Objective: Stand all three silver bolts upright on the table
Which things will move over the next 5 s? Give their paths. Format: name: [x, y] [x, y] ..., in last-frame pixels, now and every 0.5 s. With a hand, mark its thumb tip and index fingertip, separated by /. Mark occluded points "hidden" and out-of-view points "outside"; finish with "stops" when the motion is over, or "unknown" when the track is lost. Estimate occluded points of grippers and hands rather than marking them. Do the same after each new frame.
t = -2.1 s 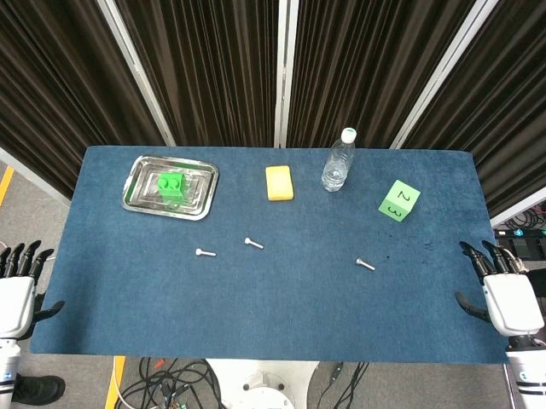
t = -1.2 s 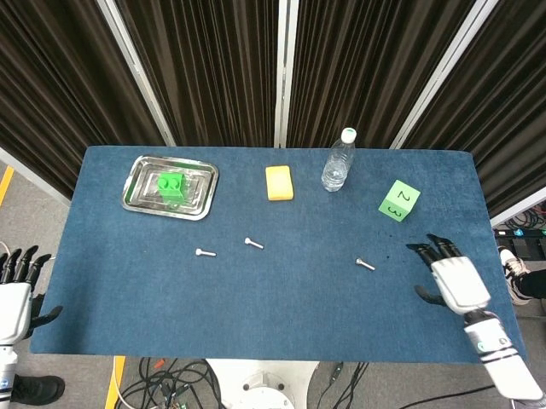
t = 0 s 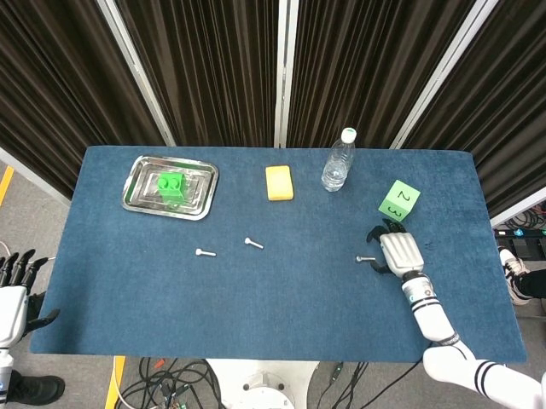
silver bolt: [365, 259] [365, 256] [365, 257] [368, 257] [370, 255] hidden hidden hidden [370, 249] stops
left hand: [59, 310]/[48, 258] [59, 312]/[47, 260] [59, 312]/[47, 261] [59, 313]/[48, 262] [59, 314]/[47, 263] [59, 316]/[47, 264] [60, 317]/[49, 265] [60, 314]/[49, 262] [108, 281]/[114, 233] [199, 251]/[218, 223] [232, 250]/[251, 226]
right hand: [371, 262]/[368, 241] [373, 260]/[369, 249] [371, 260]/[369, 252] [373, 259]/[370, 252] [374, 253]/[370, 245] [369, 244]/[364, 238] [367, 245]/[362, 240] [367, 250]/[360, 244] [400, 259]/[390, 225] [433, 272]/[431, 234] [430, 274]/[428, 236]

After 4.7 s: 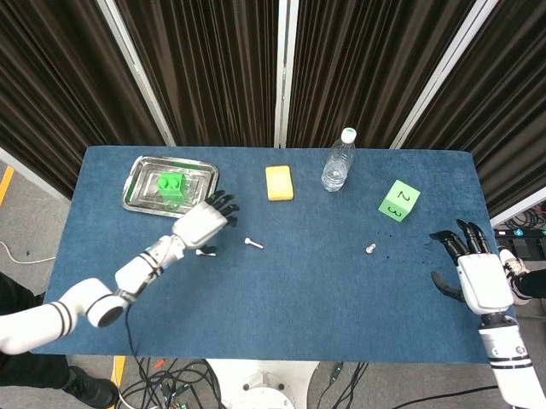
left hand: [216, 249]/[235, 224] [242, 251]/[262, 227] [256, 251]/[273, 230] [258, 251]/[271, 233] [261, 249]/[267, 239] [261, 248]/[265, 239] [260, 247]/[264, 238] [257, 245]/[260, 237] [256, 245]/[260, 238] [253, 245]/[262, 228] [219, 248]/[226, 232]

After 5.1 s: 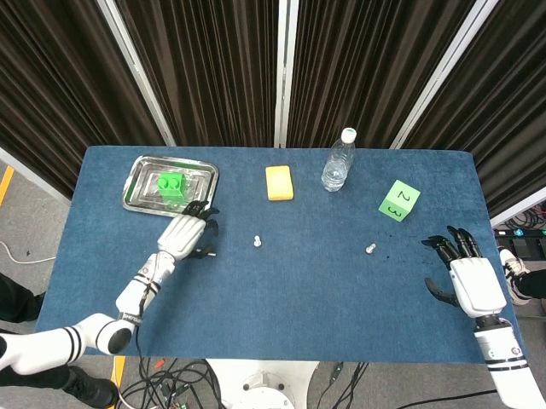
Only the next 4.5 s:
silver bolt: [206, 253] [206, 253] [206, 253] [207, 253] [212, 253] [215, 251] stops
left hand: [211, 249]/[217, 234] [206, 259]/[213, 239] [208, 259]/[215, 246] [210, 258]/[215, 249] [214, 258]/[218, 248] [217, 255]/[221, 247] [212, 253]/[217, 244] [193, 245]/[197, 224] [130, 250]/[128, 221] [51, 266]/[43, 233]
right hand: [426, 279]/[422, 242] [428, 280]/[424, 243] [429, 280]/[426, 244] [429, 280]/[426, 244] [429, 280]/[426, 244] [428, 280]/[425, 243] [429, 280]/[425, 243] [432, 279]/[428, 242] [442, 283]/[441, 243] [455, 291]/[456, 245]

